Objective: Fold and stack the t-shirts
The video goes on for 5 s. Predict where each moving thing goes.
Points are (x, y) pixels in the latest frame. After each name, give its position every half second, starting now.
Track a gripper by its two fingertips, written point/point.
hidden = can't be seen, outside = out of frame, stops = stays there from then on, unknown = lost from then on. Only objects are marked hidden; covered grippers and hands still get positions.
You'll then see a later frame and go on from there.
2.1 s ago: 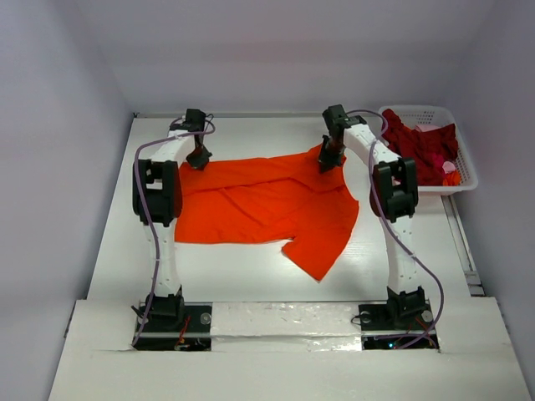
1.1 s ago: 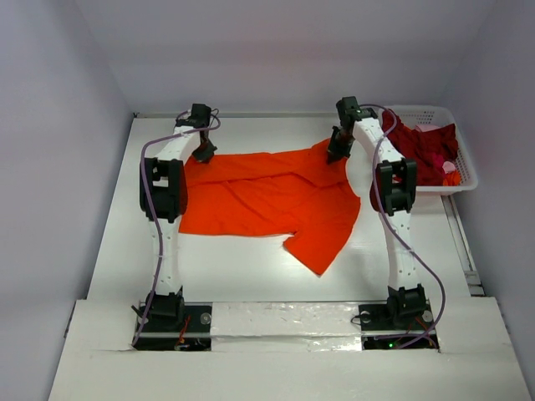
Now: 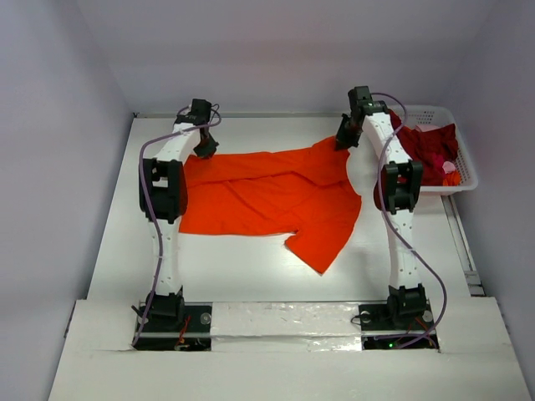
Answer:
robot's left gripper: (208, 157)/(210, 156) (176, 149)/(199, 134) (177, 175)/(205, 163) (177, 198)/(205, 183) (181, 220)/(208, 206) (182, 220)/(209, 208) (182, 219)/(210, 207) (179, 216)/(208, 203) (177, 214)/(205, 201) (172, 215)/(201, 202) (165, 223)/(192, 208)
robot's right gripper: (335, 150)/(335, 150) (332, 135)/(356, 146) (317, 183)/(344, 187) (326, 213)/(348, 217) (319, 248)/(341, 250) (302, 278)/(323, 281) (301, 267)/(321, 273) (316, 263)/(334, 270) (315, 266)/(331, 271) (315, 267)/(321, 269) (317, 267)/(317, 267)

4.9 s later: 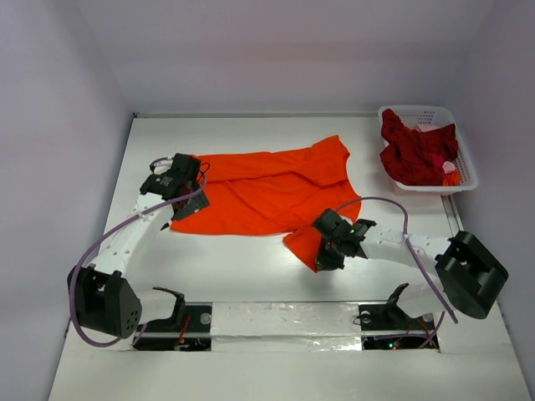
robot's left gripper: (168, 223)/(196, 209) (168, 225)/(193, 210) (163, 233)/(185, 216) (165, 232)/(178, 222) (167, 229)/(175, 223) (169, 227)/(173, 224) (171, 225)/(172, 224) (169, 220)/(170, 219) (168, 216)/(169, 215) (167, 212)/(169, 211) (168, 210)/(169, 209)
robot's right gripper: (317, 267)/(317, 267) (317, 267)/(317, 267) (317, 265)/(317, 265) (317, 264)/(317, 264) (317, 264)/(317, 264) (316, 264)/(316, 264) (316, 262)/(316, 262) (316, 245)/(316, 245) (328, 232)/(328, 232) (334, 220)/(334, 220) (336, 203)/(336, 203)

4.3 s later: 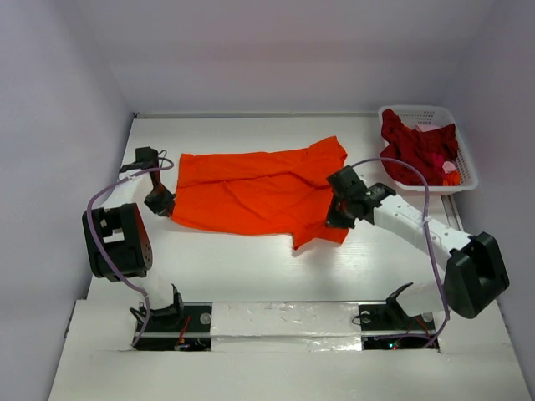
orange t-shirt: (268, 193) (268, 190) (268, 187) (267, 184) (267, 182) (267, 180) stops
robot's left gripper: (168, 215)/(169, 214) (168, 211)/(169, 210) (168, 206)/(169, 205) (169, 202)/(170, 201) (170, 197)/(171, 196) (170, 194)/(171, 193) (171, 187)/(172, 186) (173, 184)/(174, 183) stops
robot's right gripper: (330, 224)/(330, 224) (335, 207)/(335, 207) (339, 200)/(339, 200) (338, 187)/(338, 187) (339, 182)/(339, 182) (340, 178)/(340, 178) (341, 172)/(341, 172) (342, 170)/(342, 170) (345, 167)/(345, 167) (342, 167)/(342, 167) (338, 169)/(342, 170)

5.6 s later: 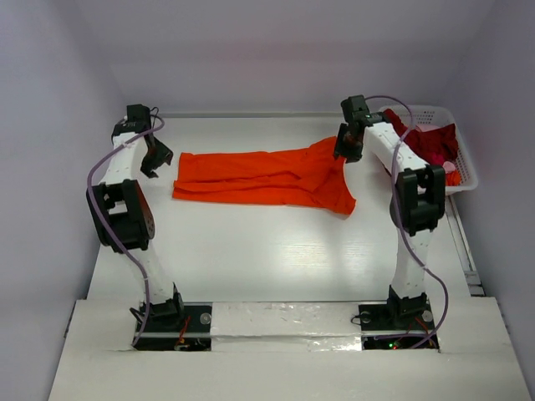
robot's left gripper: (158, 175)/(167, 165) (177, 184)/(178, 183) (177, 185)/(179, 184) (177, 191)/(179, 189) (174, 193)/(179, 189) (173, 193)/(179, 189) (173, 193)/(179, 189) (173, 193)/(179, 189) (173, 194)/(179, 189) (169, 190)/(175, 185) (170, 190)/(176, 186)
robot's right gripper: (339, 159)/(348, 161) (328, 171)/(328, 171) (322, 176)/(322, 176) (314, 183)/(317, 183) (306, 190)/(312, 190) (309, 192)/(315, 193) (311, 191)/(315, 192) (311, 191)/(314, 191) (312, 191)/(312, 191) (313, 185)/(313, 185) (313, 184)/(313, 184)

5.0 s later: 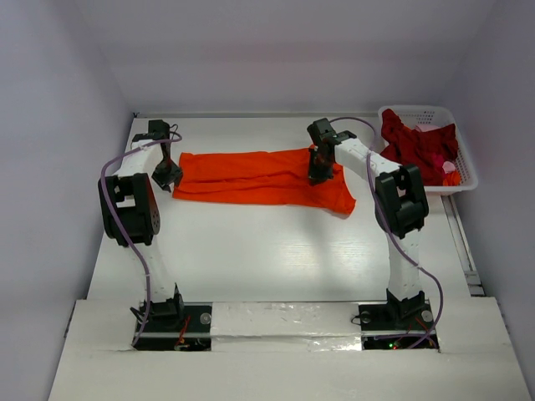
robot's left gripper: (170, 190)/(176, 186) (173, 187)/(178, 183) (174, 188)/(179, 184) (177, 188)/(178, 187) (174, 176)/(175, 176) (174, 176)/(175, 175) (175, 174)/(175, 174) (176, 177)/(177, 176) (177, 170)/(177, 170) stops
robot's right gripper: (313, 184)/(313, 184) (313, 184)/(313, 184) (313, 184)/(313, 184) (313, 183)/(313, 183) (317, 179)/(317, 179) (319, 169)/(319, 169) (316, 176)/(316, 176) (315, 172)/(315, 172) stops

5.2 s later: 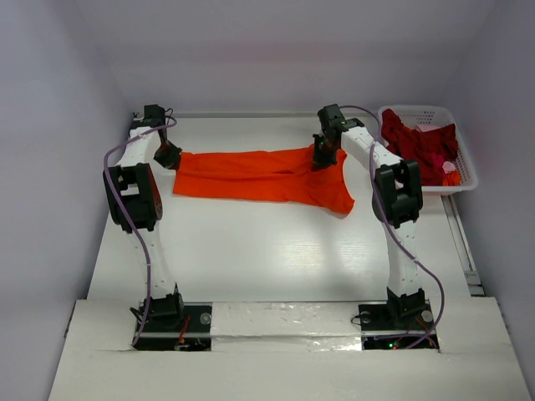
orange t-shirt: (267, 175) (266, 175) (266, 175) (266, 175) (266, 175) (266, 175) (266, 175) (266, 175) (270, 177) (282, 181) (295, 201)
robot's left gripper: (177, 169)/(177, 168) (176, 167)/(176, 167) (175, 166)/(175, 165) (172, 167)/(175, 161) (147, 161)/(151, 153) (173, 147)/(174, 146) (192, 157)/(192, 156) (188, 169)/(189, 169) (193, 182)/(194, 181) (212, 203)/(212, 202) (240, 251)/(241, 251)
robot's right gripper: (314, 170)/(314, 170) (314, 170)/(314, 170) (313, 173)/(313, 173) (313, 173)/(313, 173) (306, 174)/(320, 176) (321, 159)/(323, 159) (298, 171)/(298, 171) (275, 180)/(275, 180) (275, 165)/(275, 165) (277, 153)/(277, 153) (284, 142)/(284, 142)

